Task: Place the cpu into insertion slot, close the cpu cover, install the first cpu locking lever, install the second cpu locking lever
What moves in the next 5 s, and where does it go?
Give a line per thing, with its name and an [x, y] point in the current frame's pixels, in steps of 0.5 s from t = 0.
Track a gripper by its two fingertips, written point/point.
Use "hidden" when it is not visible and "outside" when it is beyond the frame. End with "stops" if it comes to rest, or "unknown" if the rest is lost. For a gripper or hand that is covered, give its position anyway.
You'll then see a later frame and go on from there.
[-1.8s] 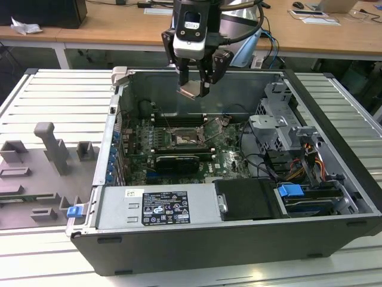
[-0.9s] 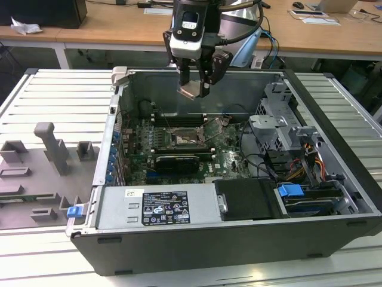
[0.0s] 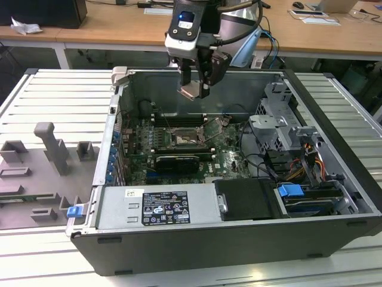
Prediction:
gripper: [202, 99]/[187, 89] [202, 100]/[188, 89] [202, 100]/[188, 89] [202, 100]/[189, 89] [202, 101]/[189, 89] [202, 102]/[190, 90] [201, 103]/[192, 90] [200, 104]/[193, 91] stops

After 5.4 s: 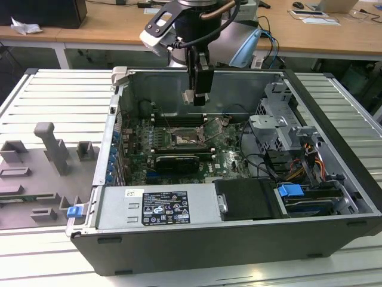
silver square CPU: [196, 96] [195, 100] [195, 103] [194, 106] [194, 109] [194, 112] [193, 115] [193, 118] [193, 119] [193, 121] [192, 122]
gripper: [199, 107]/[195, 94] [199, 110]/[195, 97] [198, 114]/[194, 100] [197, 117]/[195, 103] [197, 120]/[195, 107] [196, 123]/[195, 109] [196, 124]/[194, 111] [195, 127]/[194, 114] [195, 129]/[193, 115] [195, 130]/[193, 117] [195, 132]/[193, 119]

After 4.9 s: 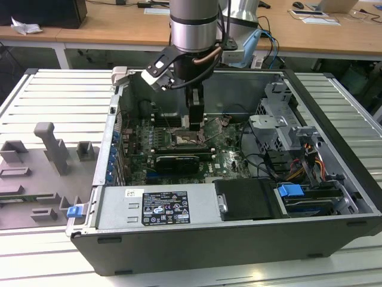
silver square CPU: [192, 122] [192, 123] [191, 125] [191, 125] [190, 126] [190, 127] [190, 128] stops
gripper: [195, 132]/[193, 118] [194, 134]/[193, 121] [194, 135]/[192, 121] [193, 134]/[191, 122] [193, 135]/[191, 123] [193, 137]/[191, 124] [193, 137]/[191, 125] stops

